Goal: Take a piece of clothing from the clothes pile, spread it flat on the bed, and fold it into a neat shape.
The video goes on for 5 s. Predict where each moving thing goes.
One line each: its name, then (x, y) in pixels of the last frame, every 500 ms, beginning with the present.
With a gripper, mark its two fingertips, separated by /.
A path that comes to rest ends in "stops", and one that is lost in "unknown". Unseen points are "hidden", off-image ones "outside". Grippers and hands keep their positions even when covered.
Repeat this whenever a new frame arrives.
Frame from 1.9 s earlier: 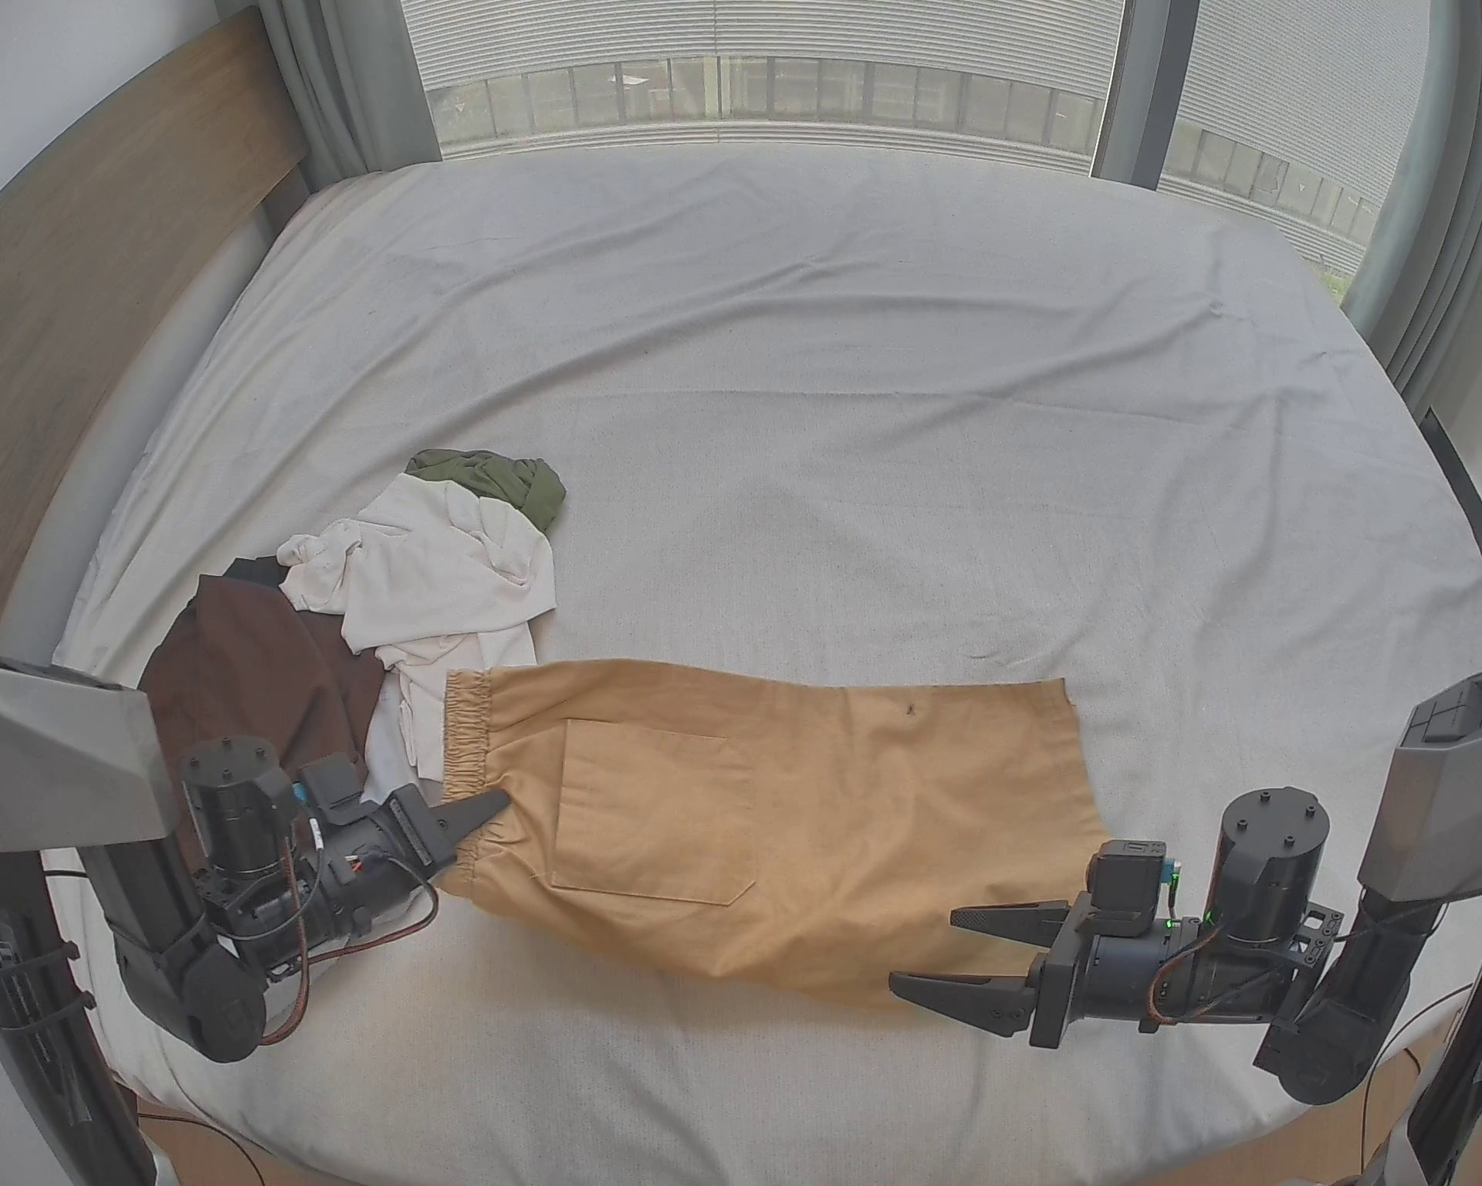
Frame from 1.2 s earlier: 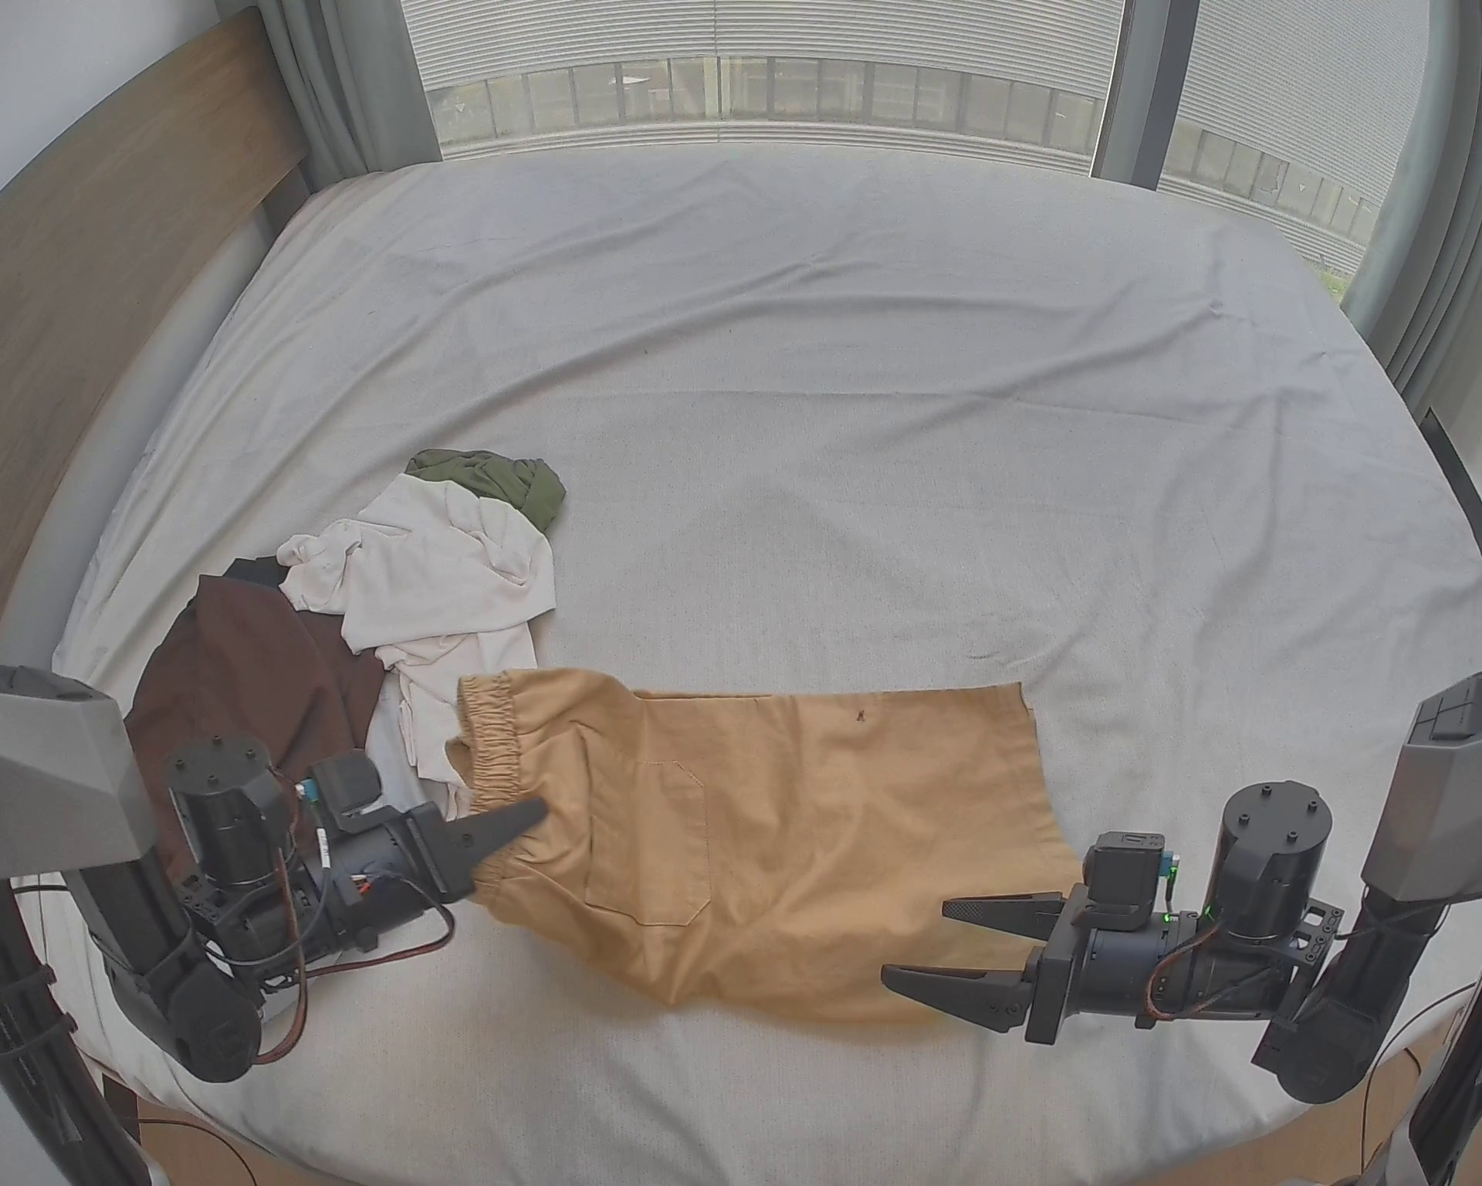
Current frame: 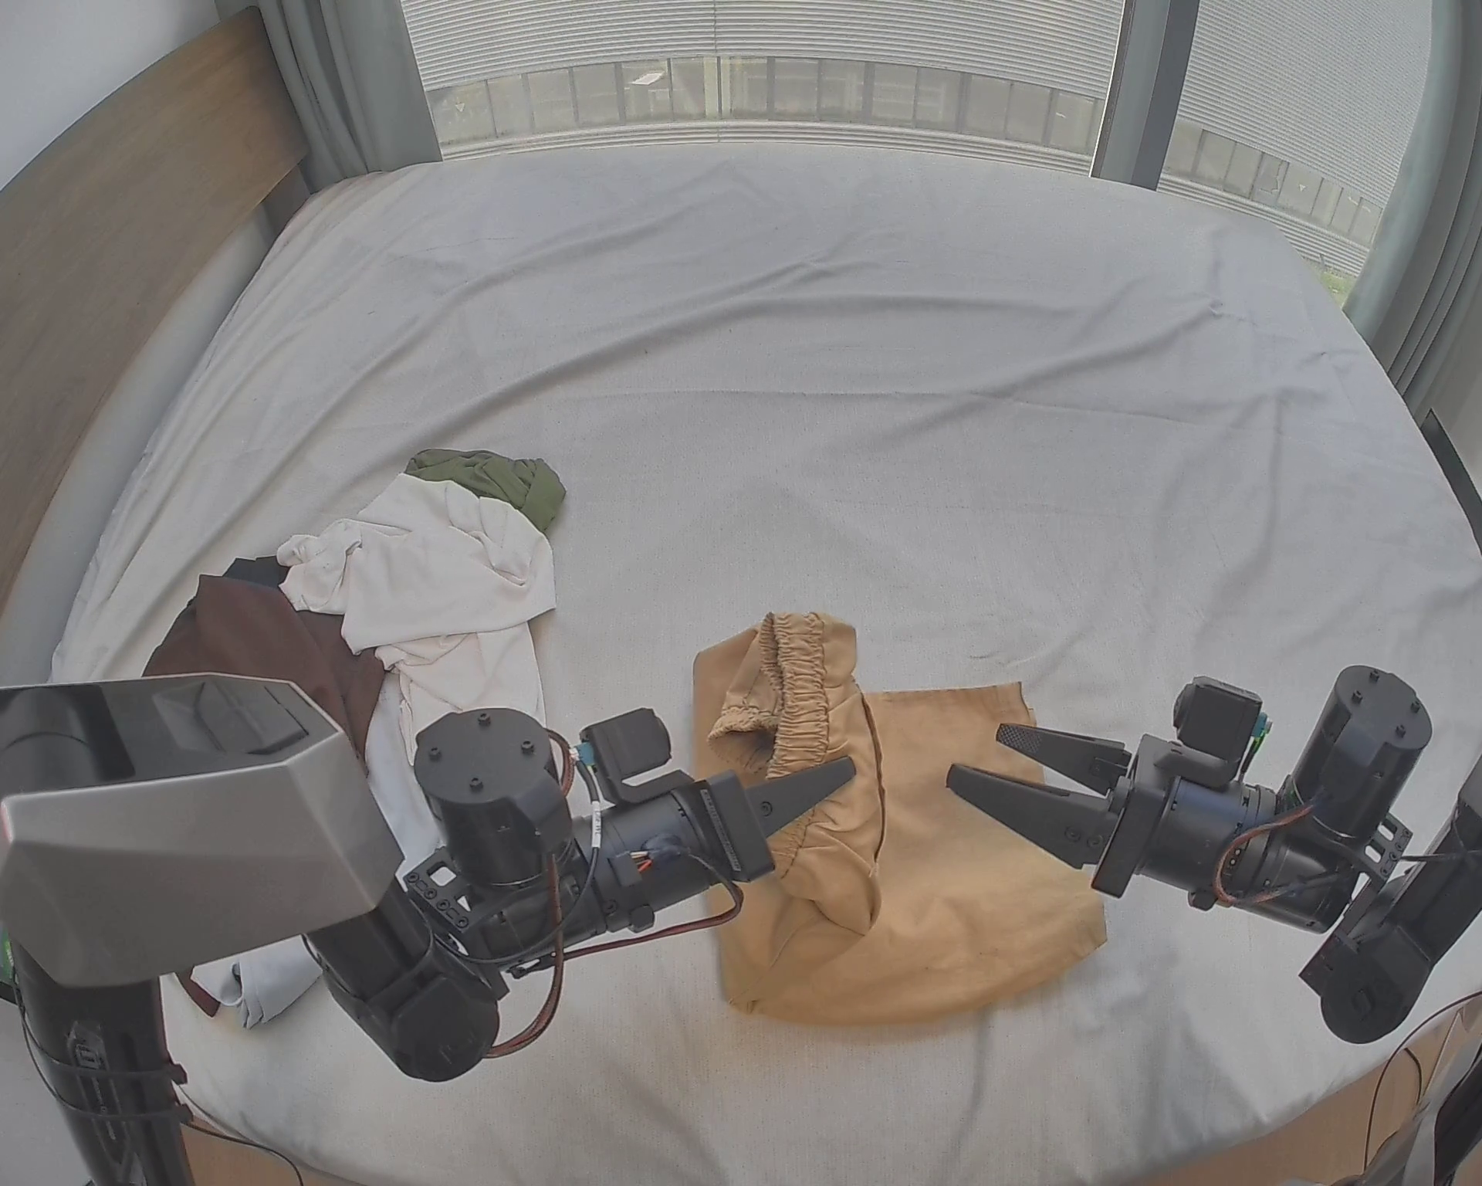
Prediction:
robot's left gripper: (842, 768)/(852, 765) (900, 788)/(912, 786) (893, 794)/(958, 782) (553, 776)/(637, 799) (562, 819)/(646, 848) (576, 840)/(661, 871) stops
robot's right gripper: (960, 760)/(1008, 719) (974, 735)/(1022, 700) (976, 730)/(1023, 696) (980, 823)/(1051, 798) (991, 870)/(1063, 848) (994, 873)/(1040, 859) (1041, 850)/(1046, 848) (1036, 872)/(1067, 862) (1012, 894)/(1085, 875) (979, 921)/(1043, 925) (950, 895)/(1005, 909)

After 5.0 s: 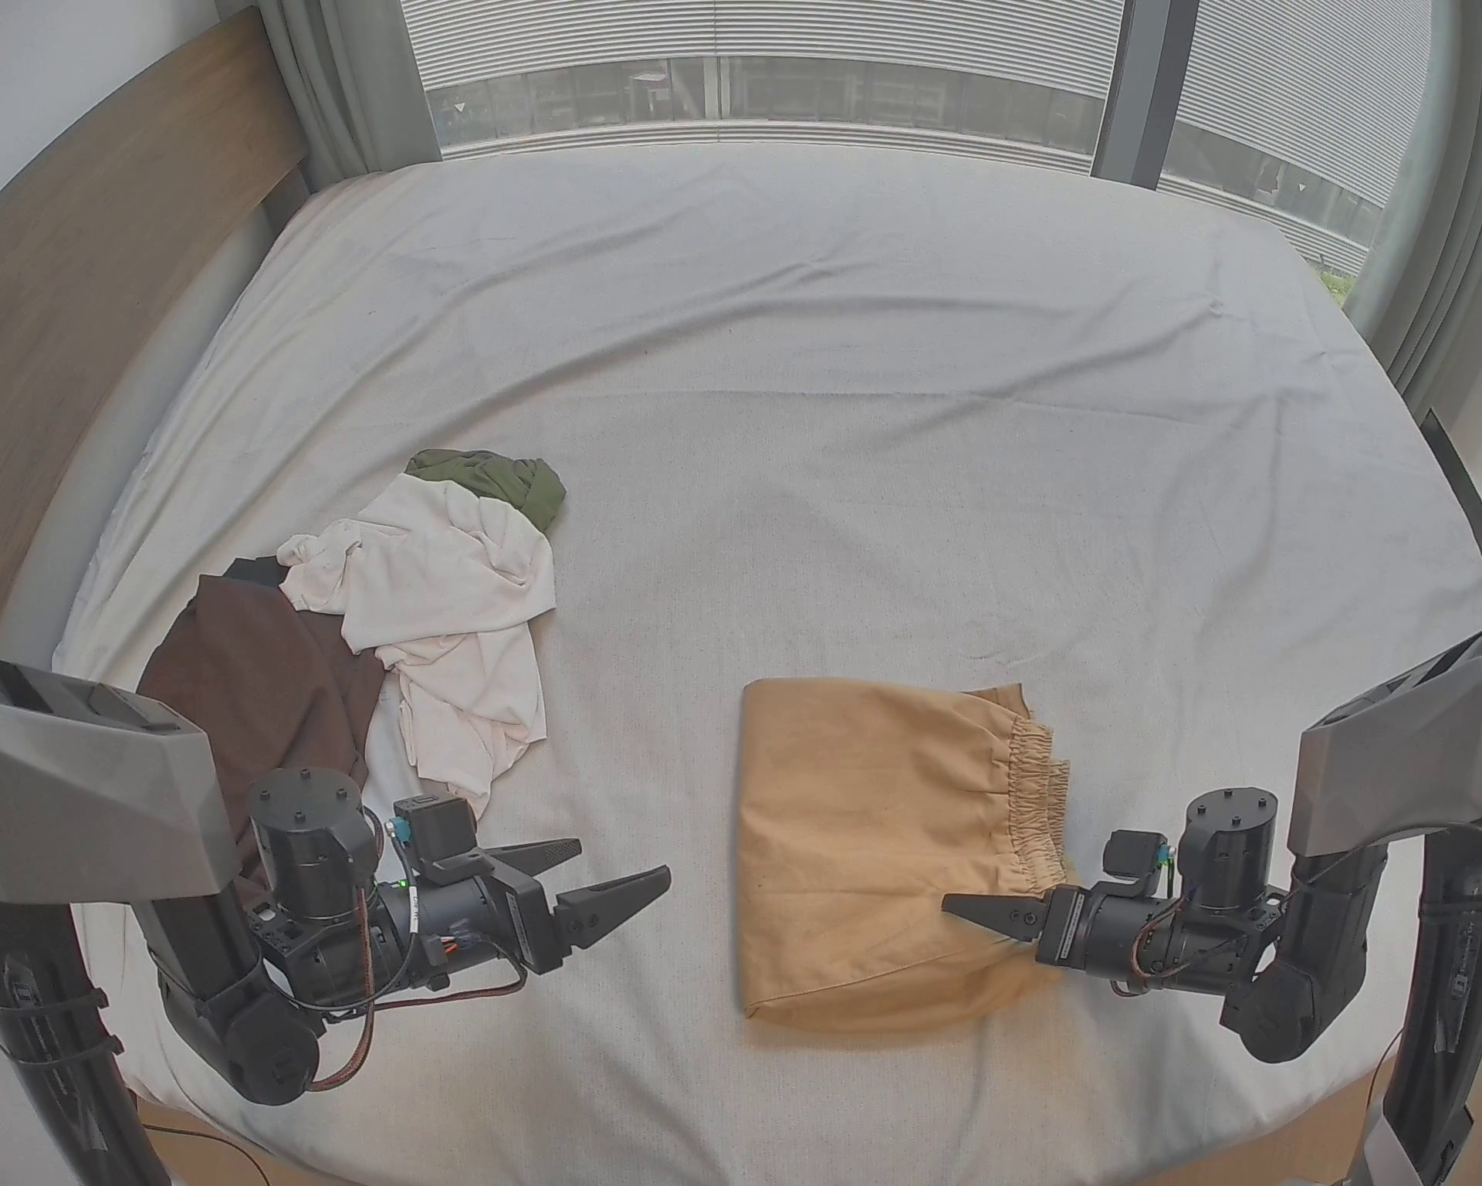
tan shorts: (898, 855) (883, 855) (855, 820) (825, 771) (803, 690) (775, 584) (763, 542) (768, 540) (779, 553) (790, 565) (802, 581)
robot's left gripper: (578, 843)/(664, 875) (577, 839)/(662, 871) (561, 811)/(646, 841) (554, 800)/(638, 830) (537, 778)/(619, 801) (534, 772)/(615, 794) (534, 775)/(615, 798) (534, 781)/(614, 803) (532, 786)/(611, 806) stops
robot's right gripper: (950, 895)/(1005, 909) (951, 905)/(963, 906) (900, 836)/(910, 835) (882, 733)/(890, 734) (849, 624)/(860, 630) (829, 491)/(840, 501) (812, 453)/(823, 463) (792, 434)/(803, 444) (805, 406)/(816, 416) (843, 541)/(854, 549) (872, 613)/(884, 617)

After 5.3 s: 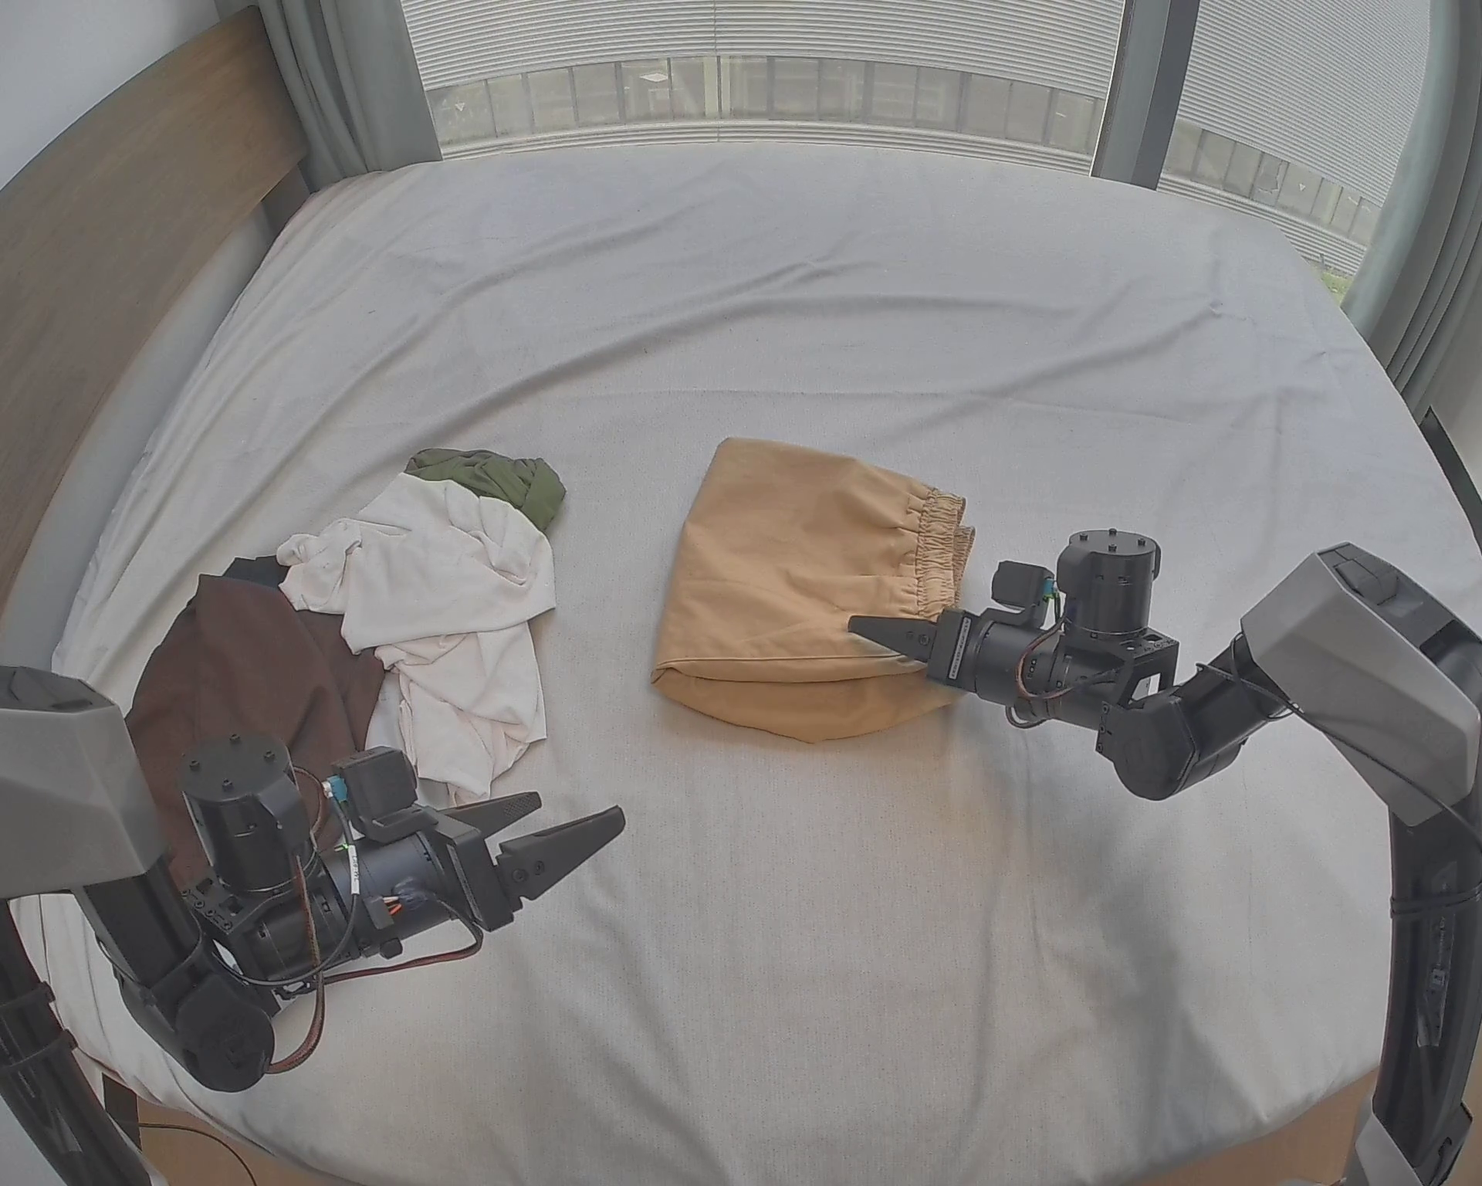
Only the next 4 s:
robot's left gripper: (537, 797)/(617, 817) (543, 796)/(623, 822) (525, 812)/(600, 872) (371, 803)/(433, 892) (231, 942)/(307, 1075) (155, 999)/(240, 1134) (90, 984)/(185, 1058) (69, 983)/(182, 1059) (67, 992)/(171, 1052)
robot's right gripper: (853, 617)/(911, 634) (859, 758)/(930, 761) (870, 839)/(942, 806) (1112, 845)/(1142, 777) (1395, 874)/(1395, 796) (1422, 986)/(1453, 894) (1425, 961)/outside (1424, 962)/outside (1401, 985)/(1477, 935)

